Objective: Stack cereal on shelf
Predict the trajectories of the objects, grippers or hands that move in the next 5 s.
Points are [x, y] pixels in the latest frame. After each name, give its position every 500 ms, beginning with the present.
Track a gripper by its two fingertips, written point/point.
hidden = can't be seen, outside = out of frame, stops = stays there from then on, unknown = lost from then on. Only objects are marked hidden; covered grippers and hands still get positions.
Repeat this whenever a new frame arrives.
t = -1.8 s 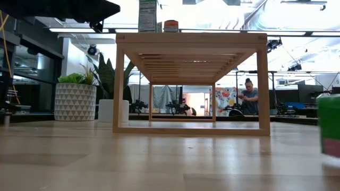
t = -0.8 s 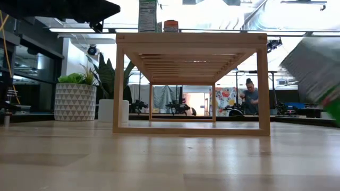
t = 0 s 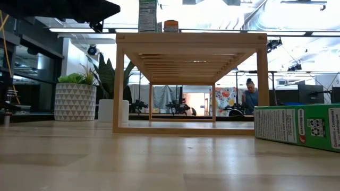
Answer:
green Apple Jacks cereal box: [303, 126] [303, 126] [304, 127] [316, 122] [320, 122] [323, 123] [325, 124] hidden hidden hidden hidden

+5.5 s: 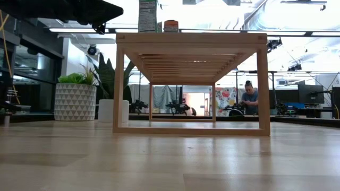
robot's right gripper: outside outside outside outside outside outside outside outside outside outside [195, 0]/[199, 5]

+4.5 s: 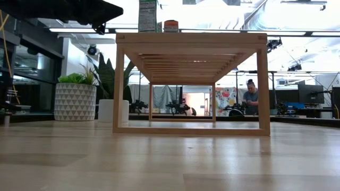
green Apple Jacks cereal box: hidden [193, 15] [189, 16] [186, 24] [185, 25] [185, 25] [185, 25] [185, 25] [184, 25] [182, 24] [178, 23]
robot's right gripper: outside [195, 0]/[199, 5] [185, 2]/[192, 9] [178, 3]/[186, 9] outside [231, 8]/[233, 9] [236, 36]/[236, 37] [209, 47]/[209, 47] [200, 43]/[200, 43] [199, 39]/[199, 39] [193, 36]/[193, 36]

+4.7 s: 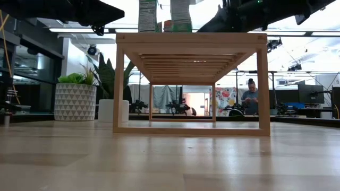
green Apple Jacks cereal box: [181, 24] [175, 23] [170, 23] [167, 22] stops
robot's left gripper: [124, 14]/[124, 14] [124, 15]/[124, 15] [124, 14]/[124, 14] [125, 21]/[125, 21] [103, 32]/[103, 32] [98, 49]/[98, 49] [98, 48]/[98, 48] [98, 49]/[98, 49] [98, 49]/[98, 49] [96, 45]/[96, 45] [89, 50]/[89, 50]
robot's right gripper: [194, 37]/[194, 37] [193, 39]/[193, 39] [182, 47]/[182, 47] [190, 50]/[190, 50] [213, 30]/[213, 30] [247, 39]/[247, 39] [257, 40]/[257, 40] [262, 40]/[262, 40] [262, 56]/[262, 56] [261, 57]/[261, 57] [263, 47]/[263, 47]

